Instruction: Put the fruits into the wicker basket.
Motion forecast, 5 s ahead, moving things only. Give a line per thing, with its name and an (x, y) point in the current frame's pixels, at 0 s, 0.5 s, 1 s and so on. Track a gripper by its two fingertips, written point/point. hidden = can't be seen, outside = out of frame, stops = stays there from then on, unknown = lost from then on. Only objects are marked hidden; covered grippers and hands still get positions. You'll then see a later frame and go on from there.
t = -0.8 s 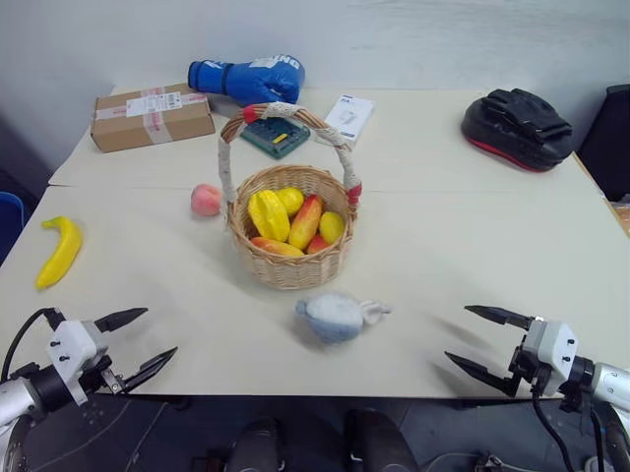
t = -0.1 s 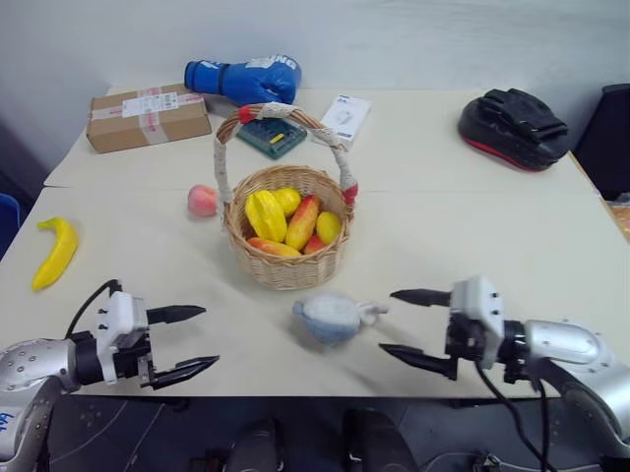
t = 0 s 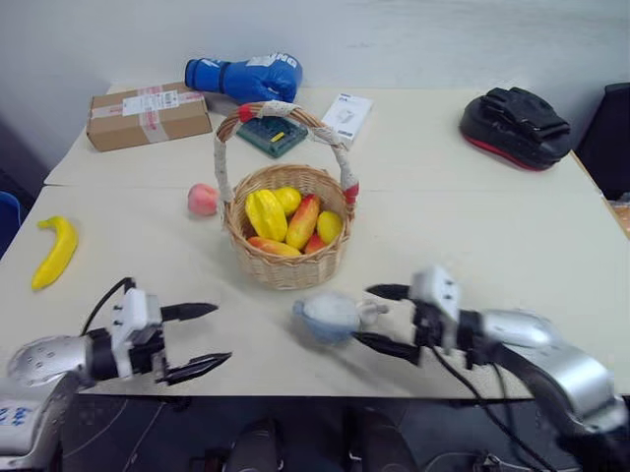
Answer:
blue and white plush toy: (336, 318) (343, 328) (441, 297) (539, 262) (543, 263) (549, 272) (544, 265) (537, 263) (538, 263) stops
yellow banana: (58, 252) (58, 252) (58, 253) (56, 256) (55, 256) (63, 246) (47, 257) (43, 258) (30, 221) (167, 227) (275, 231)
left gripper: (219, 307)/(232, 354) (241, 311)/(251, 361) (275, 290)/(285, 342) (269, 263)/(284, 311) (184, 259)/(205, 293) (86, 281)/(91, 296) (54, 244)/(57, 248) (65, 257)/(70, 262) (22, 227)/(34, 231) (155, 221)/(166, 234) (221, 219)/(237, 238)
right gripper: (365, 289)/(350, 334) (356, 307)/(343, 334) (444, 281)/(432, 296) (554, 228)/(529, 248) (519, 212)/(484, 259) (409, 242)/(384, 299) (362, 235)/(341, 296) (372, 228)/(345, 285) (404, 234)/(376, 286) (424, 230)/(389, 280) (429, 224)/(389, 274)

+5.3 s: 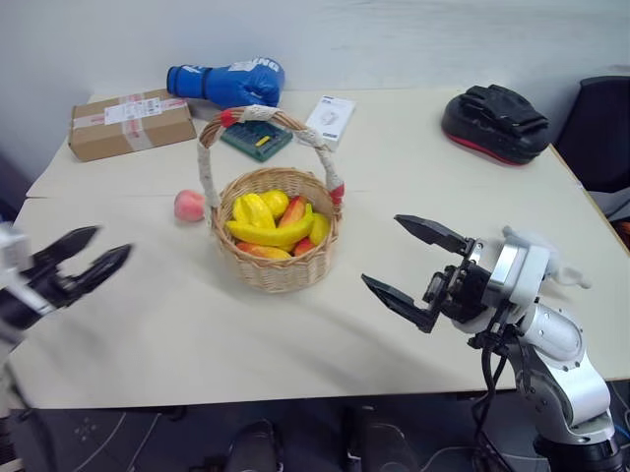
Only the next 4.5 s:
blue and white plush toy: (535, 257) (546, 267) (544, 266) (538, 260) (535, 258) (543, 261) (539, 258) (538, 255) (540, 256) hidden
yellow banana: (272, 229) (282, 229) (281, 228) (274, 228) (271, 227) (278, 225) (273, 226) (271, 227) (347, 215) (430, 209)
pink peach: (190, 206) (203, 202) (197, 202) (180, 205) (177, 200) (259, 210) (290, 239) (295, 245) (361, 235) (421, 219)
wicker basket: (274, 215) (288, 214) (287, 213) (278, 213) (275, 212) (282, 211) (276, 210) (275, 212) (359, 197) (441, 191)
left gripper: (99, 227)/(133, 246) (76, 237)/(100, 247) (127, 197)/(161, 209) (157, 195)/(184, 206) (171, 185)/(197, 206) (258, 187)/(281, 227) (220, 207)/(239, 248) (175, 233)/(191, 273) (214, 224)/(224, 265) (253, 216)/(258, 256)
right gripper: (394, 216)/(360, 274) (373, 206)/(342, 271) (378, 201)/(343, 265) (387, 194)/(348, 255) (408, 185)/(366, 244) (415, 191)/(378, 250) (380, 178)/(353, 221) (319, 178)/(308, 200) (387, 171)/(382, 180) (464, 168)/(457, 173)

